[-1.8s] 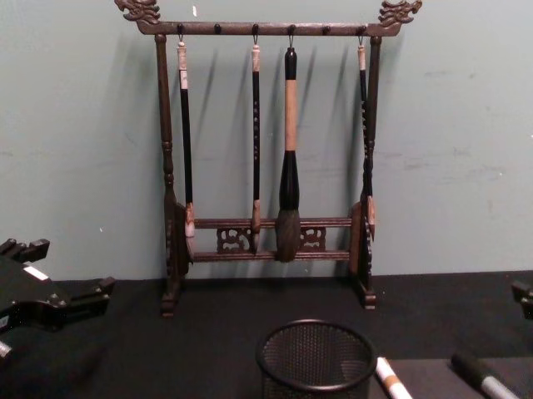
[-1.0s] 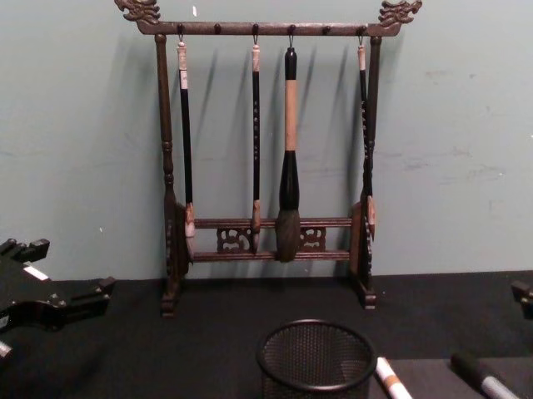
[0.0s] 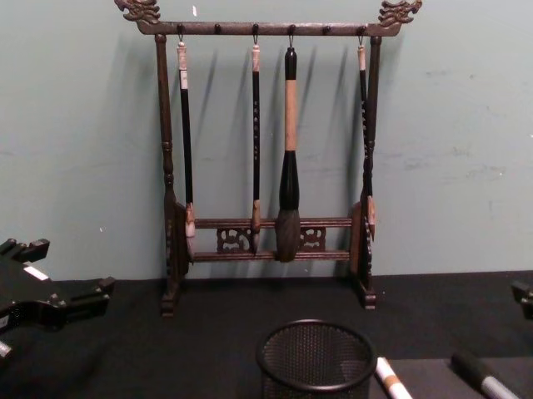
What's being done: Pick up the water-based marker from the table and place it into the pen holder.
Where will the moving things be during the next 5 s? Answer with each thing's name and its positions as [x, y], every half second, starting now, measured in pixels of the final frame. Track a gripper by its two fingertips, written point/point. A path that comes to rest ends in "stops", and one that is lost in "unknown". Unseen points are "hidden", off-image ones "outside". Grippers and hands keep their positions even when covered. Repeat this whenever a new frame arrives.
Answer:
robot's right gripper: [521, 289]/outside [502, 307]/outside [471, 333]/[525, 304] [457, 360]/[509, 330] [454, 382]/[506, 352] [454, 385]/[506, 357] [453, 389]/[505, 361] [453, 394]/[505, 367] [453, 392]/[503, 366] [463, 386]/[492, 371] [473, 381]/[486, 375]

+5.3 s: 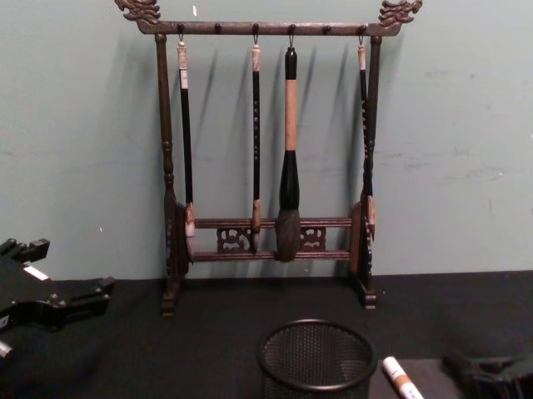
black and silver marker: [496, 396] [485, 295] [421, 257] [344, 235] [319, 263] [303, 286] [300, 298] [295, 332] [298, 351] [308, 352] [318, 352]
robot's right gripper: [472, 380]/[486, 373] [461, 278]/[474, 271] [399, 191]/[414, 185] [313, 202]/[328, 196] [279, 232]/[294, 226] [269, 253]/[285, 248] [267, 265]/[283, 259] [267, 270]/[283, 264] [252, 273]/[293, 256] [245, 273]/[307, 248] [318, 232]/[378, 212]

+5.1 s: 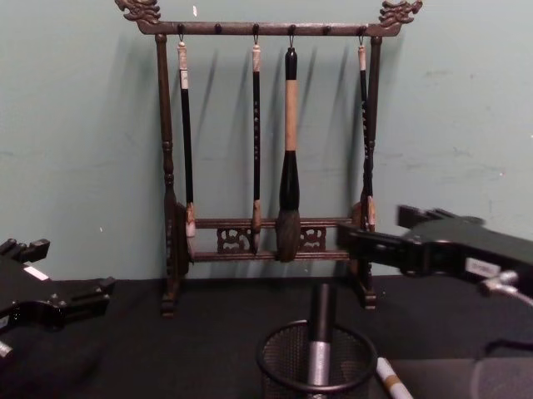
white marker with gold band: [406, 397] [406, 397] [406, 397] [406, 397] [406, 397] [406, 397] [406, 397] [406, 397] [411, 397] [415, 397] [419, 370]
robot's right gripper: [341, 233]/[401, 214] [396, 302]/[454, 276] [386, 368]/[442, 340] [369, 385]/[426, 356] [366, 395]/[422, 365] outside/[423, 370] outside/[423, 370] [374, 396]/[413, 374] [390, 389]/[402, 382] [391, 388]/[401, 382] [392, 358]/[402, 353]

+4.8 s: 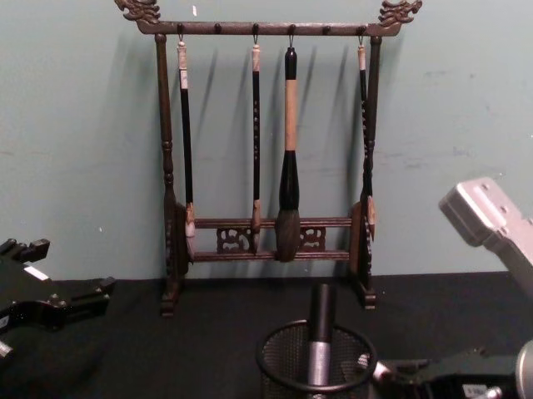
white marker with gold band: [416, 397] [425, 327] [394, 252] [368, 233] [344, 252] [320, 270] [314, 283] [305, 292] [302, 308] [302, 337] [302, 349]
robot's right gripper: [391, 381]/[402, 376] [394, 300]/[405, 297] [381, 216]/[392, 214] [325, 161]/[337, 161] [302, 199]/[314, 198] [297, 228]/[308, 226] [291, 243]/[303, 240] [282, 250]/[294, 247] [278, 255]/[290, 252] [262, 256]/[301, 245] [267, 232]/[332, 218]

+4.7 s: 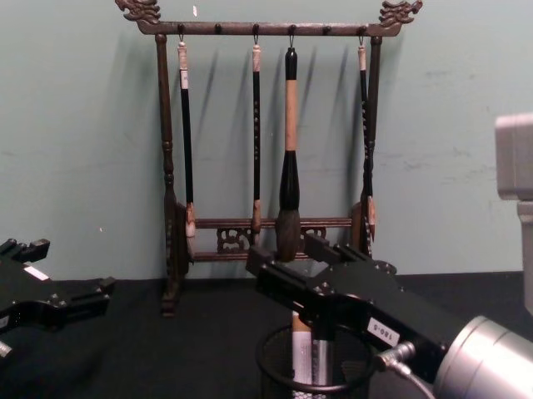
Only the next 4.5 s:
robot's right gripper: [255, 257]/[308, 243] [311, 189]/[376, 179] [438, 214]/[505, 199] [472, 295]/outside stops

